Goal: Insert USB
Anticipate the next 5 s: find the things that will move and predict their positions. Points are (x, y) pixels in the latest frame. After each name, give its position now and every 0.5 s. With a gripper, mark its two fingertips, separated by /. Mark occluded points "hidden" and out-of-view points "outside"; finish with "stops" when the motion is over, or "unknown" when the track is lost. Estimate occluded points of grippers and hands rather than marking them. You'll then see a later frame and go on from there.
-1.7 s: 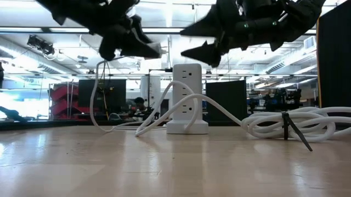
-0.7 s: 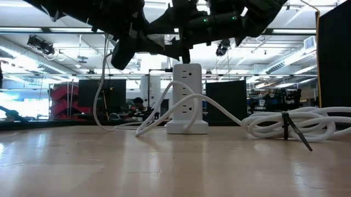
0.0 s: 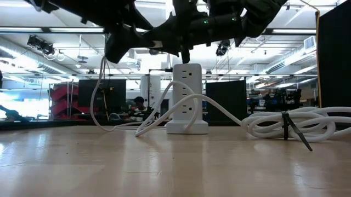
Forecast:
white charger block: (154, 41) (154, 42) (154, 43) (154, 43) (155, 46) (156, 47) (155, 47) (156, 49) (157, 52) stops
white USB cable: (104, 102) (104, 103) (103, 104) (103, 104) (97, 108) (93, 114) (89, 120) (92, 124) stops
robot's left gripper: (153, 29)/(154, 43) (143, 26)/(144, 40) (144, 37)/(144, 46) (146, 43)/(146, 45) (137, 50)/(137, 51) (123, 85)/(123, 86) (124, 105)/(124, 105) (132, 92)/(130, 97) (143, 54)/(144, 61) (158, 41)/(159, 51) (158, 46)/(158, 51)
robot's right gripper: (144, 40)/(147, 46) (145, 41)/(147, 47) (145, 41)/(146, 46) (145, 40)/(146, 46) (146, 43)/(148, 49) (147, 44)/(149, 50) (146, 45)/(148, 51) (147, 48)/(149, 53) (148, 53)/(151, 59) stops

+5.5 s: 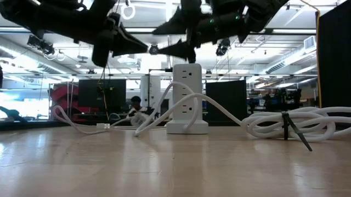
white charger block: (140, 120) (122, 124) stops
robot's left gripper: (147, 48)/(147, 49) (119, 27)/(119, 27) (96, 8)/(96, 8) (98, 13)/(98, 13) (82, 5)/(82, 5) (93, 30)/(93, 30) (97, 55)/(97, 55) (97, 53)/(97, 53) (97, 58)/(97, 58) stops
robot's right gripper: (152, 35)/(156, 52) (166, 19)/(170, 33) (216, 19)/(216, 27) (248, 15)/(248, 15) (251, 21)/(251, 21) (254, 27)/(254, 27) (258, 47)/(258, 47) (257, 49)/(257, 49) (258, 43)/(258, 43) (271, 46)/(271, 46) (269, 62)/(269, 62)

